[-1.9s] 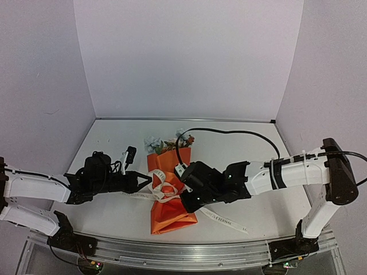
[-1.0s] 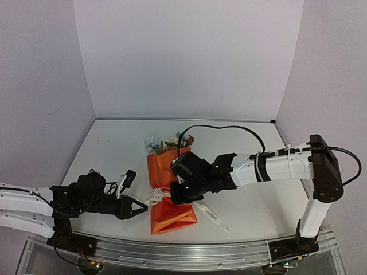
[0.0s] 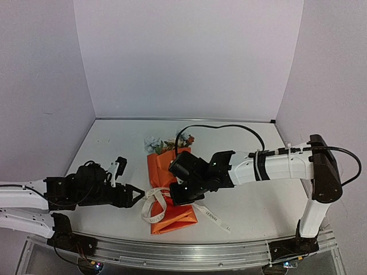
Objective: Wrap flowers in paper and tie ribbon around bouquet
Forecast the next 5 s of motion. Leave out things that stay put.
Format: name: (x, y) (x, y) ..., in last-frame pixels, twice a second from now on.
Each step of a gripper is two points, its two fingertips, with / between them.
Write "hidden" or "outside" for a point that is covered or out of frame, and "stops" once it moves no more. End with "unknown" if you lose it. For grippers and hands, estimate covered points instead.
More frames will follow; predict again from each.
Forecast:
left gripper: (144, 195)/(144, 192) (148, 181)/(148, 179) (159, 186)/(159, 183) (164, 191)/(165, 189) (164, 192)/(165, 189) (164, 186)/(165, 184) (164, 185)/(165, 183) (164, 187)/(165, 185) (165, 188)/(166, 186) (164, 184)/(164, 183) (156, 178)/(158, 175)
right gripper: (171, 197)/(170, 195) (169, 197)/(169, 195) (168, 197)/(167, 195) (166, 197)/(166, 195) (168, 197)/(167, 195) (167, 195)/(166, 193) (167, 194)/(166, 191) (167, 193)/(167, 191) (168, 192)/(168, 190) (164, 189)/(164, 188) (161, 184)/(161, 182)

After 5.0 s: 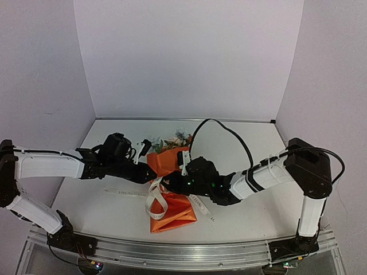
left gripper: (156, 178)/(157, 175) (153, 184)/(155, 181) (158, 188)/(160, 185) (159, 187)/(161, 185) (159, 188)/(161, 185) (159, 188)/(161, 184) (159, 187)/(161, 183) stops

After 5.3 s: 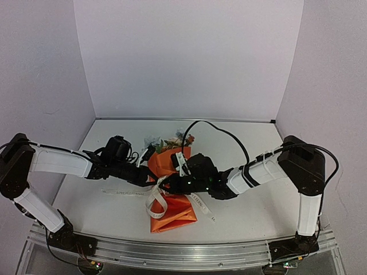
left gripper: (158, 183)/(159, 180) (159, 183)/(159, 180) (159, 183)/(159, 180) (160, 186)/(161, 183) (161, 186)/(162, 184) (161, 184)/(162, 182) (158, 180)/(158, 178) (154, 175)/(154, 173) stops
right gripper: (158, 187)/(158, 185) (160, 182)/(160, 180) (162, 177)/(162, 175) (166, 182)/(164, 178) (172, 187)/(170, 182) (177, 191)/(176, 185) (180, 191)/(179, 184) (182, 192)/(180, 185) (168, 200)/(163, 193) (162, 209)/(156, 204) (159, 210)/(156, 202)

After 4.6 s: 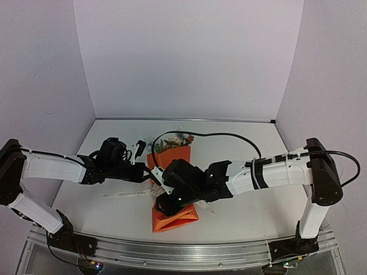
left gripper: (154, 175)/(154, 173) (154, 175)/(154, 173) (154, 175)/(154, 173) (154, 175)/(154, 173) (154, 175)/(154, 173) (154, 175)/(154, 173) (154, 175)/(154, 173) (149, 174)/(149, 172) (139, 182)/(139, 180) (132, 184)/(132, 182) (130, 183)/(130, 181)
right gripper: (161, 211)/(155, 206) (158, 209)/(156, 201) (161, 204)/(159, 197) (161, 206)/(159, 199) (161, 205)/(160, 200) (167, 197)/(165, 193) (172, 189)/(171, 187) (190, 195)/(189, 193) (200, 197)/(198, 195) (206, 197)/(205, 195) (209, 196)/(209, 194)

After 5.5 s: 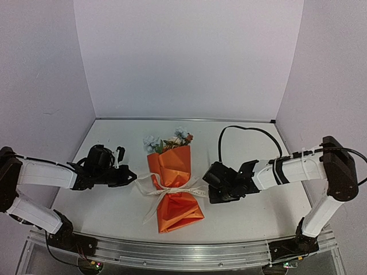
left gripper: (136, 178)/(137, 176) (128, 184)/(137, 178) (133, 203)/(139, 192) (133, 198)/(138, 190) (134, 192)/(136, 188) (133, 188)/(134, 186) (129, 184)/(130, 183) (125, 182)/(127, 180) (125, 181)/(126, 179) (121, 175)/(125, 172) (117, 167)/(123, 163)
right gripper: (209, 195)/(209, 193) (206, 194)/(206, 193) (205, 195)/(205, 193) (206, 195)/(205, 194) (206, 196)/(206, 194) (207, 195)/(207, 194) (209, 194)/(209, 192) (211, 193)/(211, 191) (212, 193)/(212, 191) (213, 191)/(212, 188) (215, 188)/(211, 183)

